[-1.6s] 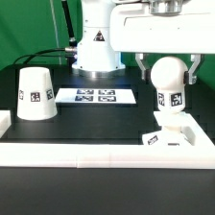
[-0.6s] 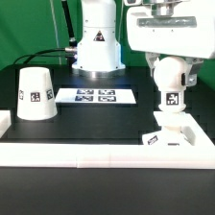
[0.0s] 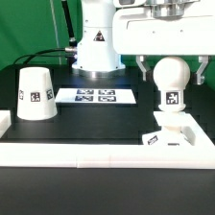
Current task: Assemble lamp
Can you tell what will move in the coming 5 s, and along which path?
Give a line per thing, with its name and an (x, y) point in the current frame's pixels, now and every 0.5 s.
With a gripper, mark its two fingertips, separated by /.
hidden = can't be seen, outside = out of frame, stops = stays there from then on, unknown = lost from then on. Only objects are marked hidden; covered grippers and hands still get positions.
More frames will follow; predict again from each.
white lamp bulb: (172, 84) (172, 84) (172, 84) (172, 84) (171, 84) (174, 84) (175, 85) stops
gripper: (153, 81)/(193, 83) (152, 82)/(194, 80) (154, 84)/(192, 79) (158, 84)/(187, 78) (159, 84)/(184, 79) (158, 84)/(191, 81) (158, 84)/(195, 83) (159, 83)/(194, 84) (164, 82)/(192, 86) (163, 82)/(192, 86) (156, 83)/(198, 84)

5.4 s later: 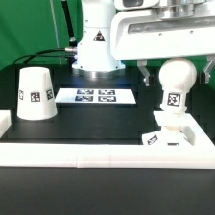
gripper: (154, 85)/(198, 83) (161, 84)/(199, 81) (170, 85)/(194, 79) (175, 86)/(186, 79) (176, 86)/(184, 80) (172, 85)/(190, 80) (166, 84)/(197, 82) (162, 82)/(198, 82) (155, 83)/(191, 85) (161, 82)/(188, 87) (161, 82)/(188, 88)

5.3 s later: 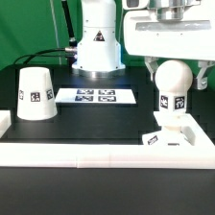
gripper: (161, 83)/(196, 87) (160, 86)/(203, 86) (160, 87)/(202, 83) (161, 89)/(197, 82) (163, 90)/(189, 82) (167, 91)/(183, 83) (166, 91)/(184, 85) (163, 88)/(194, 86) (157, 87)/(194, 88) (156, 87)/(189, 90) (163, 87)/(190, 92)

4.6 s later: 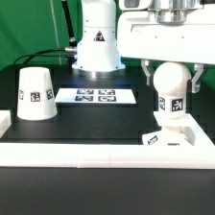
white lamp bulb: (172, 89) (175, 90) (176, 90) (176, 90) (176, 90) (176, 90) (176, 90) (177, 90) (175, 90) stops
gripper: (157, 86)/(189, 91) (164, 87)/(191, 92) (158, 87)/(199, 91) (159, 89)/(202, 88) (160, 90)/(197, 86) (164, 90)/(191, 84) (167, 91)/(187, 85) (167, 90)/(187, 85) (159, 89)/(193, 87) (155, 88)/(191, 89) (158, 87)/(190, 92)

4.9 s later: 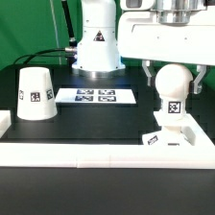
gripper: (158, 87)/(191, 91) (161, 86)/(189, 92) (162, 86)/(191, 93) (156, 88)/(199, 91) (157, 89)/(200, 88) (161, 91)/(196, 86) (166, 91)/(192, 85) (168, 92)/(183, 85) (169, 92)/(182, 86) (165, 90)/(189, 86) (156, 88)/(191, 88)

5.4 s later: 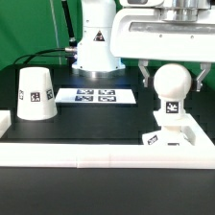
gripper: (154, 87)/(191, 89) (157, 86)/(190, 92) (162, 84)/(187, 92) (165, 84)/(186, 93) (159, 85)/(196, 92) (158, 86)/(201, 89) (157, 88)/(198, 86) (160, 90)/(193, 84) (163, 91)/(185, 83) (165, 90)/(181, 84) (161, 89)/(185, 85)

